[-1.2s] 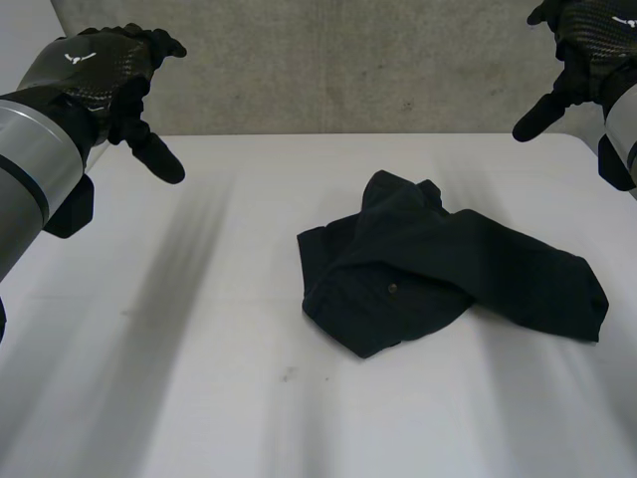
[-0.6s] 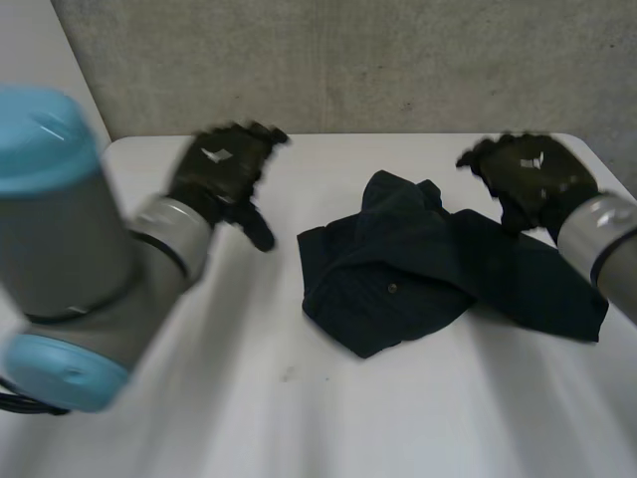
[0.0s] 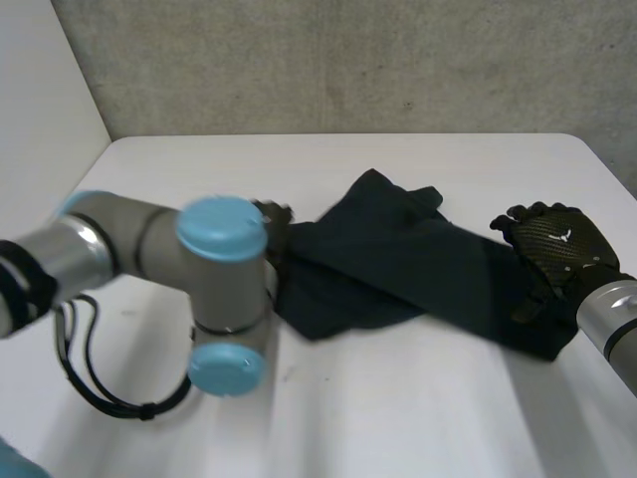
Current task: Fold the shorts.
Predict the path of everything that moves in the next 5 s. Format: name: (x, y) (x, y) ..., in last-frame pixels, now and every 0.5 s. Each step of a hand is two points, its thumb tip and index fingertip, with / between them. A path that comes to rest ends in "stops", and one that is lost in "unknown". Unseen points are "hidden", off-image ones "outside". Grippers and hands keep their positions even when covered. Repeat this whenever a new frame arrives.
dark green shorts: (408, 265) (221, 267) (247, 279) (274, 291) (293, 278) (307, 179) (323, 119) (334, 231) (338, 276) (337, 274) (334, 269)
left gloved robot hand: (279, 267)/(289, 213) (274, 105)/(283, 60) (239, 197)/(246, 137) (205, 288)/(208, 215) (189, 308)/(194, 243) (191, 174)/(198, 136) (182, 122)/(189, 74) (183, 291)/(198, 208) (195, 357)/(211, 280) (204, 349)/(217, 294) (199, 332)/(212, 282)
right gloved robot hand: (519, 317)/(494, 225) (500, 327)/(472, 236) (440, 302)/(412, 219) (379, 278)/(353, 202) (337, 224)/(314, 165) (370, 115)/(352, 76) (447, 107)/(425, 56) (481, 276)/(444, 197) (483, 375)/(444, 299) (470, 394)/(438, 334) (467, 360)/(437, 310)

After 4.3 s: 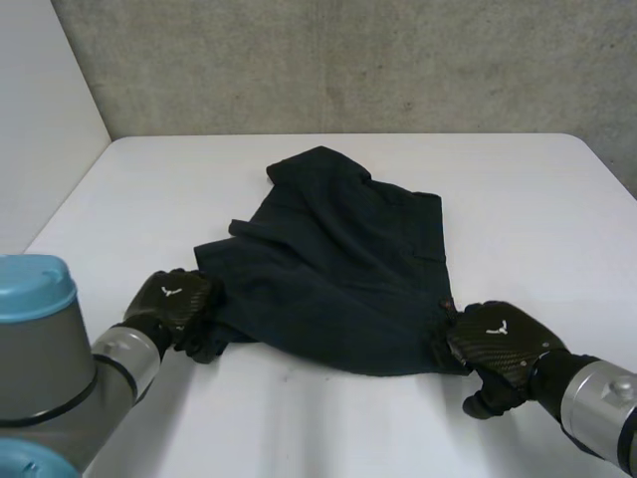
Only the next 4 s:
dark green shorts: (338, 276) (335, 271) (332, 267) (332, 268) (337, 261) (336, 266) (342, 290) (356, 283) (358, 280)
left gloved robot hand: (206, 356)/(219, 299) (201, 339)/(214, 287) (196, 321)/(209, 276) (204, 344)/(221, 294) (204, 331)/(221, 281) (169, 282)/(189, 231) (203, 243)/(224, 204) (259, 215)/(279, 160) (254, 297)/(268, 204)
right gloved robot hand: (471, 407)/(438, 344) (468, 373)/(438, 320) (465, 339)/(437, 295) (474, 329)/(450, 287) (481, 318)/(461, 276) (515, 266)/(489, 224) (502, 268)/(477, 232) (486, 242)/(465, 179) (487, 325)/(461, 251)

